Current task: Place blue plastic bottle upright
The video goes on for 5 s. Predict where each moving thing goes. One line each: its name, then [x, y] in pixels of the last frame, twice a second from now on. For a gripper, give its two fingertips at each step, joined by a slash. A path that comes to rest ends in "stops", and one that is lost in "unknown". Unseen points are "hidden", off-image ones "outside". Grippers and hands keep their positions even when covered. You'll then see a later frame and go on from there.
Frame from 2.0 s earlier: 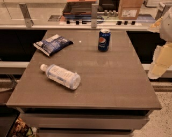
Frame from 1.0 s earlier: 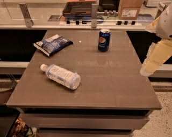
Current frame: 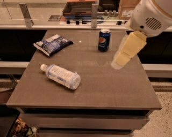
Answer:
robot gripper with yellow fingers: [115, 67]/[125, 26] [94, 68]/[108, 29] [73, 70]/[91, 32] [64, 73]/[83, 37] [56, 77]/[76, 41] [50, 80]/[70, 45] [47, 81]/[66, 47] [50, 82]/[69, 48] [52, 85]/[70, 51] [53, 89]/[72, 55] [53, 91]/[74, 57]

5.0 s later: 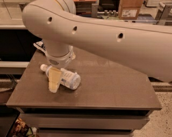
clear plastic bottle with blue and white label: [62, 76] [62, 76] [62, 76] [63, 74] [62, 74] [62, 74] [63, 73] [66, 69] [68, 64] [68, 58] [64, 52]
robot gripper with yellow fingers: [53, 91]/[74, 57] [53, 87]/[74, 57] [53, 82]/[73, 60] [57, 79]/[67, 69] [57, 79]/[66, 69] [57, 79]/[66, 69] [57, 78]/[67, 69] [61, 74]/[70, 65] [64, 70]/[71, 60] [65, 64]/[70, 54] [62, 59]/[67, 49]

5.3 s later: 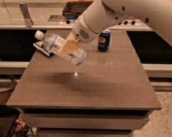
clear plastic bottle with blue and white label: [62, 48] [57, 48] [53, 48] [54, 48] [55, 49] [57, 50] [58, 51] [60, 52] [63, 54] [64, 55] [64, 55]
robot gripper with yellow fingers: [61, 55]/[64, 45] [57, 55]/[61, 45] [52, 56]/[58, 45] [53, 56]/[58, 46] [54, 57]/[58, 47] [56, 58]/[60, 48] [58, 58]/[61, 48] [60, 59]/[63, 49] [62, 61]/[65, 52] [63, 63]/[66, 53] [63, 63]/[66, 54]

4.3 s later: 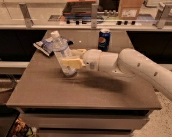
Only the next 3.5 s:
robot gripper with yellow fingers: [63, 62]/[66, 53] [63, 63]/[66, 54] [63, 64]/[66, 54] [63, 65]/[67, 56] [63, 66]/[67, 56] [62, 65]/[66, 56] [60, 69]/[72, 53] [58, 73]/[78, 51]

